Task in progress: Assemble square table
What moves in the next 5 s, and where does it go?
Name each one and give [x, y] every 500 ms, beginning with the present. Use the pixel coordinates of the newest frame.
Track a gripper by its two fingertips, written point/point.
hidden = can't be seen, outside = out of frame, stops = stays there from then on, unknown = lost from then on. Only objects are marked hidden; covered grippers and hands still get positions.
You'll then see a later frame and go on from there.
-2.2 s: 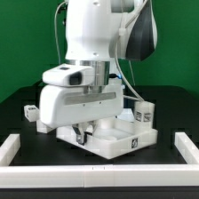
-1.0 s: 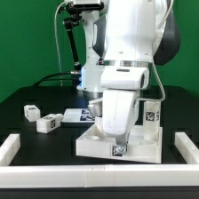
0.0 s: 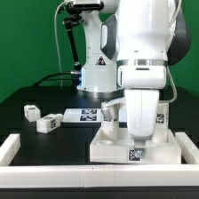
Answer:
white square tabletop with attached legs: [135, 141] [144, 144] [148, 146] stops
gripper: [140, 156]/[140, 155] [157, 158]/[156, 158] [154, 161]/[154, 160] [156, 165]/[151, 157] [156, 165]/[151, 156] [114, 115]/[116, 111] [112, 120]/[122, 116] [73, 110]/[93, 108] [73, 112]/[101, 111] [30, 99]/[61, 100] [31, 101]/[60, 103]

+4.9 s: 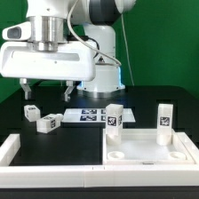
white table leg: [49, 123] [49, 123] [49, 123] [49, 123] [49, 123] [49, 123] [49, 123] [50, 118] [50, 109] [65, 94] [102, 78]
gripper: [32, 100]/[61, 102] [21, 115]/[39, 119] [27, 119]/[45, 120] [32, 116]/[50, 116] [33, 123]/[51, 124] [40, 123]/[57, 124] [45, 123]/[52, 124] [45, 123]/[52, 124] [47, 102]/[55, 101] [48, 104]/[58, 103] [106, 77]/[119, 77]

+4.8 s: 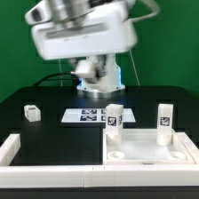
white square tabletop with attached legs: [147, 147] [147, 147] [147, 147] [147, 147] [147, 147] [147, 147] [147, 147] [147, 147] [144, 147] [140, 147] [140, 148]
white table leg: [91, 76] [118, 81] [166, 101] [183, 111] [181, 115] [174, 128] [176, 131] [179, 131] [178, 133] [175, 136] [178, 137]
gripper: [84, 79]/[95, 78] [112, 80]/[125, 79] [160, 97]/[175, 98] [174, 105]/[190, 105] [177, 109]/[194, 108] [167, 126]/[183, 126] [172, 126]/[188, 127] [175, 126]/[191, 127] [173, 131]/[189, 132] [170, 133]/[186, 134] [160, 132]/[195, 135]

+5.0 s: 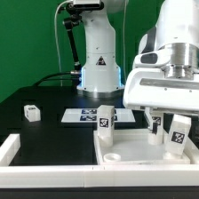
white square tabletop with attached legs: [140, 148] [140, 148] [140, 148] [140, 148] [140, 148] [146, 148] [148, 149] stops
white table leg: [178, 137] [178, 137] [176, 137] [174, 136] [173, 136] [177, 138] stops
gripper: [160, 132]/[195, 135] [159, 128]/[195, 132] [150, 121]/[188, 122] [152, 123]/[191, 125] [158, 123]/[185, 125] [164, 125]/[178, 126] [175, 122]/[181, 125] [176, 122]/[182, 126] [174, 124]/outside [156, 124]/[193, 123] [164, 127]/outside

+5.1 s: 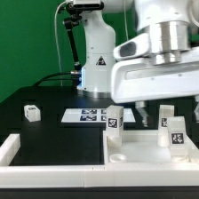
gripper: [156, 125]/[195, 123] [155, 132]/[193, 127] [171, 135]/outside [175, 136]/[191, 136] [182, 135]/[189, 139] [184, 136]/[188, 141] [171, 136]/outside [164, 138]/outside [172, 137]/[188, 137] [180, 136]/[187, 140] [175, 134]/[192, 139]

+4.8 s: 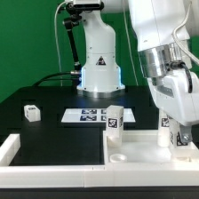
gripper: [180, 136]/[185, 140] [169, 135]/[197, 138] [161, 138]/[197, 134] [170, 137]/[188, 136] [174, 134]/[185, 137] [175, 134]/[183, 140] [163, 135]/[196, 139] [163, 136]/outside [172, 136]/[190, 135] [177, 133]/[188, 137] [183, 133]/[187, 139]

